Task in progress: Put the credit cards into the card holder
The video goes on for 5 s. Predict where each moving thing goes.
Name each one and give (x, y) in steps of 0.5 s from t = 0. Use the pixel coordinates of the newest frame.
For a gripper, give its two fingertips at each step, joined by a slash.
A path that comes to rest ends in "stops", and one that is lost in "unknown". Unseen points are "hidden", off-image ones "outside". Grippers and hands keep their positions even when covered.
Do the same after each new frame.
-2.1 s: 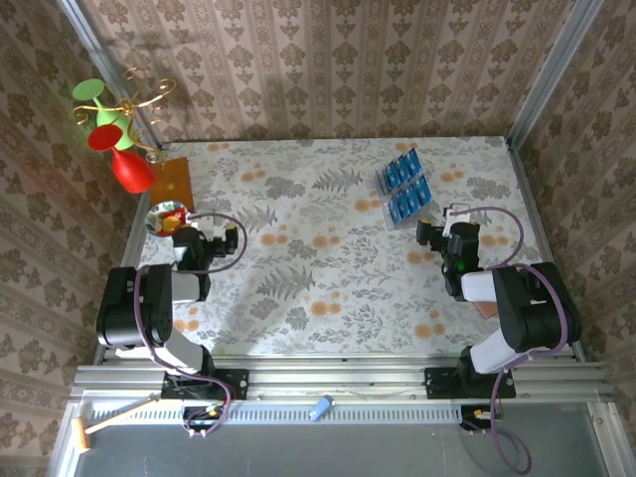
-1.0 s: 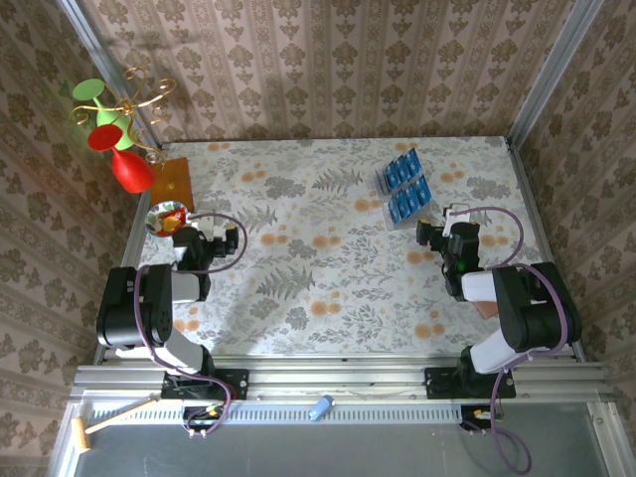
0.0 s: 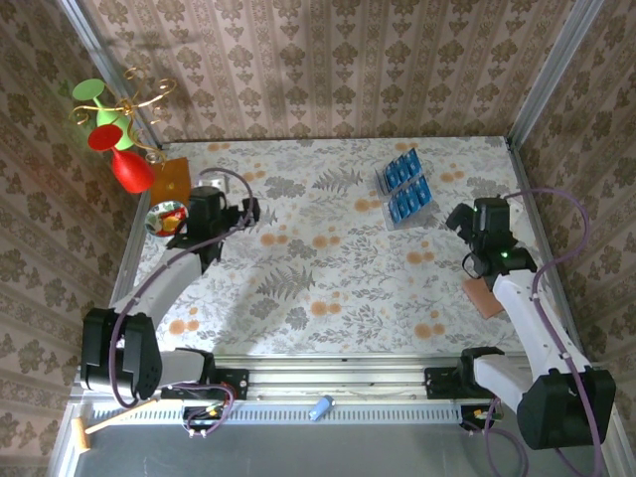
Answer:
pink leather card holder: (485, 295) (485, 295) (484, 294) (467, 292) (433, 288) (433, 288) (433, 288) (426, 285) (393, 269) (381, 258) (381, 258)
robot's left gripper: (217, 201)/(251, 195) (257, 210)/(292, 211) (262, 206)/(296, 207) (266, 208)/(299, 208) (271, 209)/(305, 210) (279, 212)/(313, 215) (281, 212)/(315, 215) (282, 213)/(316, 216) (281, 215)/(315, 218) (280, 216)/(315, 219) (276, 218)/(311, 221)
robot's right gripper: (465, 211)/(498, 233) (489, 256)/(515, 285) (473, 272)/(490, 291) (457, 273)/(468, 285) (399, 262)/(410, 273) (393, 231)/(409, 248) (457, 269)/(472, 292) (436, 275)/(449, 291) (383, 271)/(396, 281) (337, 259)/(353, 267) (388, 262)/(403, 272)

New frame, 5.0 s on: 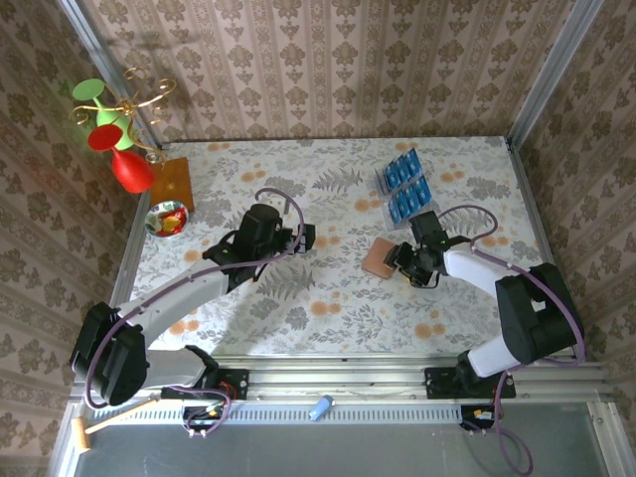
pink leather card holder: (381, 258) (380, 258) (380, 258) (377, 257) (363, 249) (346, 237) (317, 226) (309, 229) (306, 227) (302, 224) (299, 221)
robot's left gripper: (276, 218)/(311, 220) (274, 220)/(309, 222) (275, 221)/(309, 223) (275, 221)/(310, 223) (273, 221)/(308, 223) (266, 217)/(291, 207) (293, 214)/(306, 201) (298, 203)/(306, 192) (295, 212)/(303, 199) (298, 212)/(305, 199) (301, 200)/(302, 193)
robot's right gripper: (388, 261)/(403, 272) (386, 265)/(399, 274) (383, 264)/(395, 272) (379, 266)/(386, 271) (377, 261)/(378, 261) (351, 245)/(351, 245) (322, 230)/(323, 230) (313, 234)/(314, 235) (311, 233)/(312, 234) (305, 229)/(306, 229) (306, 229)/(306, 230)

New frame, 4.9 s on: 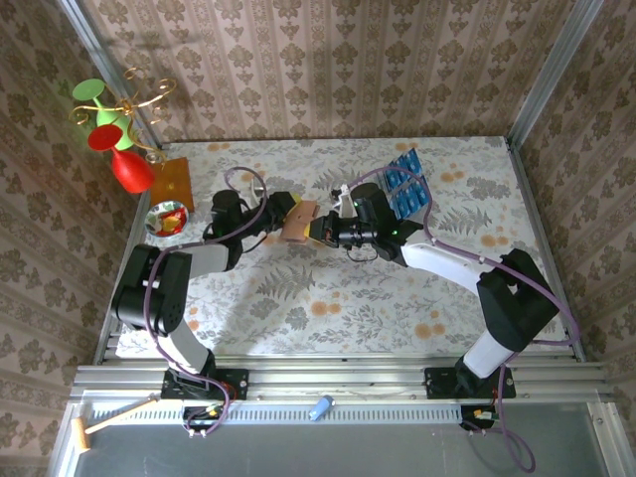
pink leather card holder: (299, 221) (299, 222) (298, 228) (296, 235) (295, 235) (293, 236) (293, 236) (293, 236) (294, 238) (302, 243) (312, 257)
robot's left gripper: (301, 200)/(302, 194) (301, 197)/(302, 194) (294, 199)/(295, 198) (294, 208)/(296, 207) (292, 207)/(294, 206) (291, 209)/(293, 208) (291, 208)/(293, 207) (292, 208)/(294, 207) (292, 208)/(294, 207) (280, 215)/(294, 207) (275, 227)/(290, 218)
robot's right gripper: (304, 229)/(305, 230) (307, 231)/(308, 232) (325, 228)/(340, 234) (311, 226)/(331, 230) (295, 230)/(315, 233) (305, 236)/(320, 239) (331, 244)/(344, 249) (309, 229)/(320, 234) (313, 236)/(313, 236) (311, 224)/(312, 224) (301, 229)/(302, 229)

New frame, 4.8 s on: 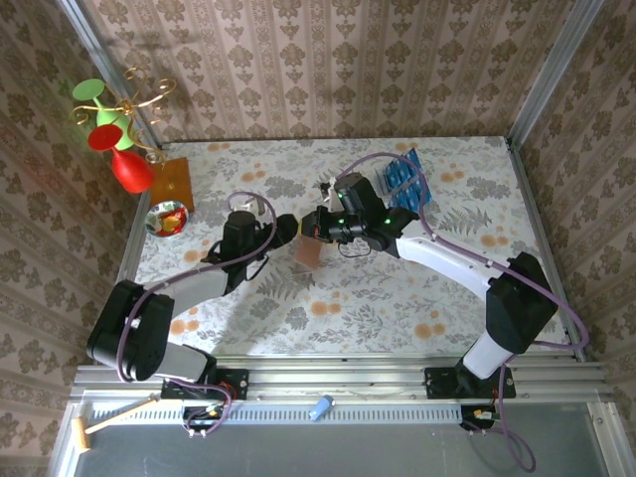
pink leather card holder: (310, 247) (316, 272) (317, 274) (324, 273) (332, 272) (334, 273) (335, 273) (337, 273) stops
robot's left gripper: (280, 222)/(296, 213) (273, 234)/(289, 225) (275, 242)/(292, 234) (295, 246)/(314, 242) (295, 259)/(316, 257) (304, 255)/(317, 254) (311, 248)/(315, 248) (313, 248)/(323, 247) (317, 245)/(323, 244) (327, 240)/(327, 240) (330, 241)/(330, 241)
robot's right gripper: (299, 225)/(300, 225) (321, 246)/(321, 246) (344, 254)/(344, 254) (360, 257)/(361, 258) (374, 262)/(374, 262) (373, 267)/(379, 269) (377, 252)/(387, 256) (355, 271)/(356, 272) (354, 272)/(355, 272) (352, 270)/(353, 270) (349, 268)/(352, 269)

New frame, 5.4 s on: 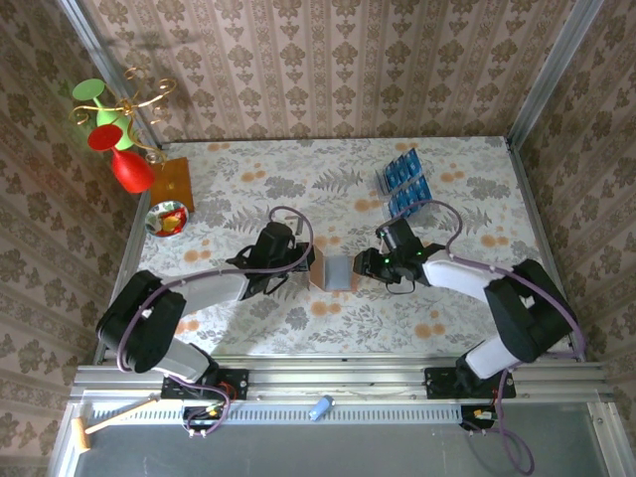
robot's left gripper: (316, 245)/(316, 245) (311, 248)/(311, 248) (302, 251)/(311, 251) (283, 263)/(297, 264) (281, 264)/(299, 267) (288, 242)/(308, 244) (308, 245)/(320, 247) (316, 248)/(325, 249) (311, 264)/(319, 265) stops
robot's right gripper: (355, 265)/(368, 268) (344, 250)/(356, 253) (334, 266)/(341, 267) (337, 272)/(343, 273) (335, 270)/(344, 272) (338, 254)/(347, 255) (344, 256)/(352, 257) (342, 261)/(349, 261) (342, 265)/(348, 266) stops

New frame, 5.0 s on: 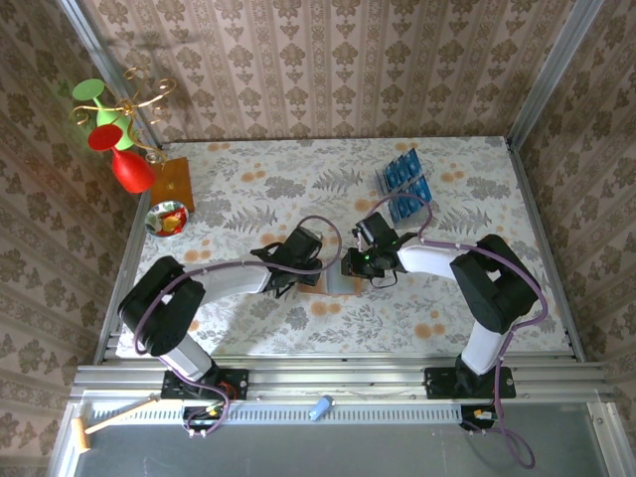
robot's right gripper: (342, 268)/(348, 268) (342, 268)/(346, 269) (339, 270)/(343, 270) (338, 269)/(342, 270) (335, 269)/(339, 269) (332, 268)/(336, 269) (332, 267)/(335, 267) (339, 258)/(342, 259) (335, 263)/(338, 263) (329, 265)/(332, 266) (327, 262)/(334, 263)

